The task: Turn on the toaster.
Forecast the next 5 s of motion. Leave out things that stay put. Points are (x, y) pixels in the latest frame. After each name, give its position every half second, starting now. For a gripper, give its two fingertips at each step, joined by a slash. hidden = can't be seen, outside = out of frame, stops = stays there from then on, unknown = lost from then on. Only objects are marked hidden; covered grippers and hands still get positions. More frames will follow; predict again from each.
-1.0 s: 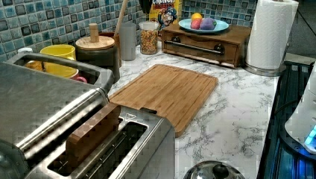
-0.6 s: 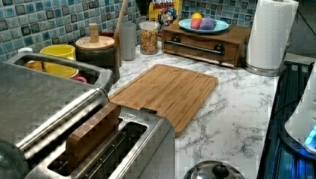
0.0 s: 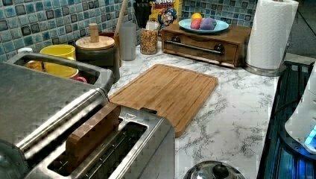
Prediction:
brown toy bread slice: (93, 137) (93, 137) (93, 137) (93, 137) (93, 137) (93, 137) (93, 137) (93, 139) (94, 147) (92, 153) (91, 154)
black robot gripper: (143, 29)/(141, 27) (150, 48)/(151, 47) (152, 59)/(153, 57) (151, 69)/(153, 67) (150, 86)/(151, 84) (149, 100)/(150, 98) (151, 106)/(152, 104) (151, 112)/(153, 110) (150, 124)/(151, 122) (146, 135)/(148, 133) (145, 136)/(147, 135)

